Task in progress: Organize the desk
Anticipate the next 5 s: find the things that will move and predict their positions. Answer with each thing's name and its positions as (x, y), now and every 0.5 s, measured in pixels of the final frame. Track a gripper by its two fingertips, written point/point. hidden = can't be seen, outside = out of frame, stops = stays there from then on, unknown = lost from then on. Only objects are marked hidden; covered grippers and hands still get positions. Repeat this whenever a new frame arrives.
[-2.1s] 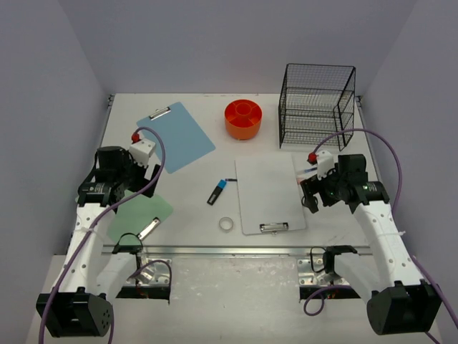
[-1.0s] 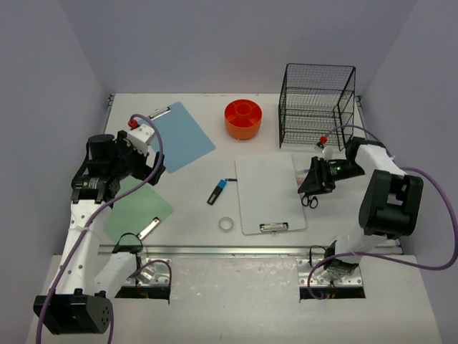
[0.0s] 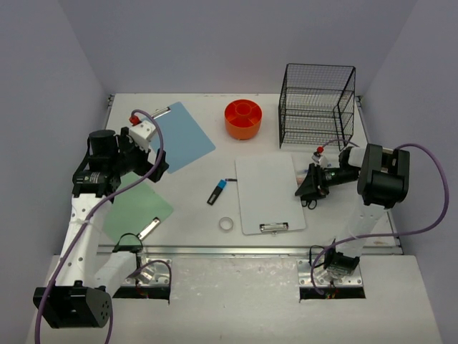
white clipboard: (268, 192) (268, 192) (268, 192) (267, 192) (273, 162) (258, 174) (256, 182) (255, 185) (253, 189) (247, 183) (238, 182)
robot's left gripper: (148, 150)/(169, 165) (149, 150)/(170, 164) (149, 149)/(170, 164) (149, 149)/(170, 164) (158, 143)/(175, 161) (207, 141)/(210, 165) (224, 151)/(224, 171) (223, 152)/(225, 171) (214, 156)/(216, 176) (219, 165)/(220, 177) (216, 170)/(216, 170)
robot's right gripper: (295, 194)/(300, 198) (294, 190)/(297, 194) (288, 192)/(290, 194) (288, 191)/(288, 191) (294, 162)/(294, 162) (276, 168)/(276, 168) (271, 177)/(271, 177) (270, 178)/(270, 178) (268, 179)/(268, 179) (262, 172)/(262, 172) (257, 175)/(260, 160)

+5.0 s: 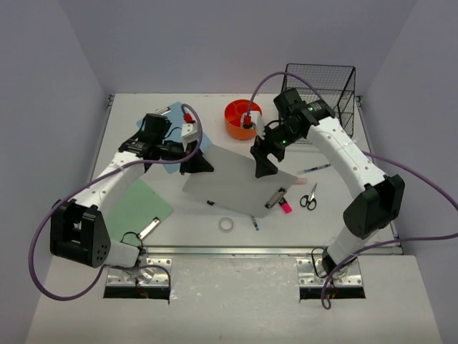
white clipboard: (238, 182) (221, 180) (205, 177) (202, 181) (200, 183) (200, 170) (212, 153) (248, 125) (289, 90) (326, 54) (328, 64)
clear tape roll: (226, 224) (223, 227) (221, 229) (218, 235) (216, 240) stops
light blue and black pen: (251, 214) (239, 218) (226, 222) (224, 228) (223, 233) stops
robot's left gripper: (214, 169)/(214, 169) (188, 159)/(188, 159) (184, 158)/(184, 158) (181, 163)/(181, 163) (181, 164)/(181, 164) (176, 153)/(176, 153) (170, 142)/(172, 154) (153, 137)/(160, 156) (146, 144)/(156, 164) (149, 150)/(158, 169) (150, 152)/(159, 171)
robot's right gripper: (256, 175)/(260, 158) (275, 154)/(285, 144) (267, 196)/(270, 198) (248, 201)/(252, 202) (237, 203)/(241, 207) (237, 192)/(237, 192) (260, 142)/(259, 141) (273, 97)/(273, 96) (305, 86)/(305, 84) (326, 55)/(326, 53) (326, 66)/(326, 65)

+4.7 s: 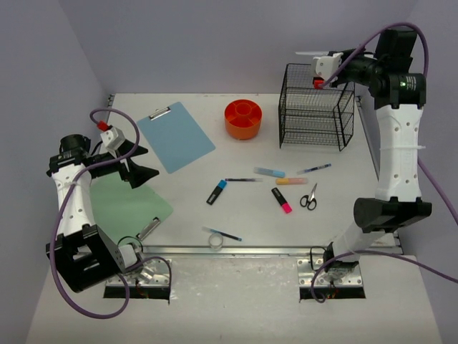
white clipboard: (332, 54) (326, 70) (320, 83) (319, 88) (322, 80) (321, 85) stops
robot's left gripper: (149, 151)/(159, 171) (150, 152)/(159, 171) (150, 153)/(159, 172) (151, 156)/(160, 174) (148, 155)/(159, 170) (116, 130)/(137, 134) (106, 131)/(125, 136) (117, 182)/(125, 187) (137, 213)/(145, 224) (140, 223)/(147, 234) (146, 229)/(147, 230)
robot's right gripper: (328, 56)/(328, 55) (322, 74)/(322, 72) (320, 80)/(320, 79) (317, 84)/(318, 73) (322, 57)/(334, 32) (321, 59)/(337, 28) (301, 95)/(314, 65) (281, 141)/(289, 118) (279, 156)/(288, 139) stops

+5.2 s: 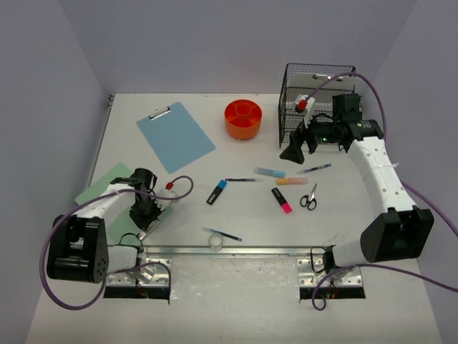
green clipboard: (125, 204) (125, 204) (125, 202) (139, 177) (159, 151) (176, 152) (177, 181) (180, 193) stops
robot's left gripper: (146, 230)/(146, 230) (146, 227)/(148, 229) (149, 227)/(149, 227) (157, 188)/(157, 188) (167, 155)/(167, 155) (170, 126)/(170, 126) (180, 125)/(180, 125) (164, 131)/(170, 131) (136, 141)/(151, 139) (132, 147)/(146, 144) (125, 151)/(140, 147)
robot's right gripper: (281, 155)/(291, 138) (280, 157)/(290, 140) (280, 157)/(290, 140) (278, 146)/(290, 131) (268, 128)/(280, 118) (212, 118)/(225, 108) (196, 143)/(211, 138) (226, 166)/(240, 168) (217, 203)/(232, 204) (205, 210)/(225, 211) (204, 209)/(224, 210)

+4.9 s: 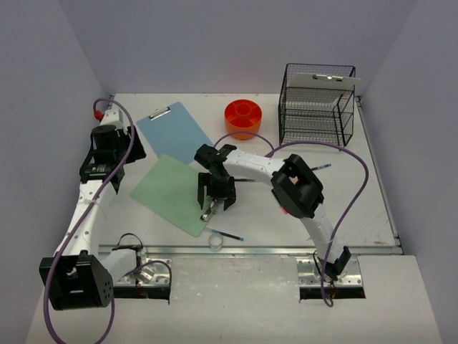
green clipboard: (180, 194) (180, 193) (178, 181) (174, 165) (187, 153) (201, 138) (223, 112) (263, 88) (316, 83) (345, 85) (332, 89)
robot's left gripper: (127, 150)/(141, 146) (123, 154)/(137, 150) (124, 155)/(138, 151) (122, 154)/(142, 148) (122, 146)/(146, 139) (129, 136)/(152, 132) (131, 138)/(153, 133) (133, 142)/(155, 137) (134, 144)/(155, 139) stops
robot's right gripper: (203, 208)/(223, 209) (209, 206)/(220, 208) (211, 187)/(216, 189) (212, 169)/(217, 171) (226, 151)/(231, 152) (244, 131)/(249, 129) (265, 95)/(271, 91) (294, 66)/(300, 59) (334, 63)/(338, 57) (362, 63)/(366, 57) (342, 69)/(345, 64)

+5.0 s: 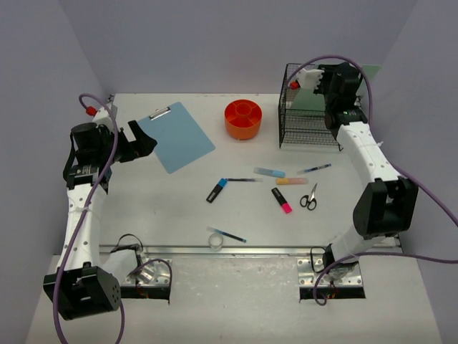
green clipboard: (331, 89) (323, 86) stops
robot's left gripper: (134, 147)/(156, 141) (136, 151)/(157, 145) (138, 153)/(158, 147) (139, 153)/(159, 147) (139, 150)/(159, 145) (136, 126)/(154, 129) (146, 119)/(159, 123) (150, 106)/(162, 112) (152, 107)/(167, 113) (157, 112)/(166, 117) (160, 116)/(163, 118)
robot's right gripper: (342, 69)/(344, 64) (322, 72)/(327, 53) (313, 71)/(320, 46) (314, 73)/(320, 47) (316, 72)/(324, 44) (315, 72)/(330, 44) (312, 74)/(325, 61) (301, 84)/(311, 78) (284, 101)/(301, 93) stops

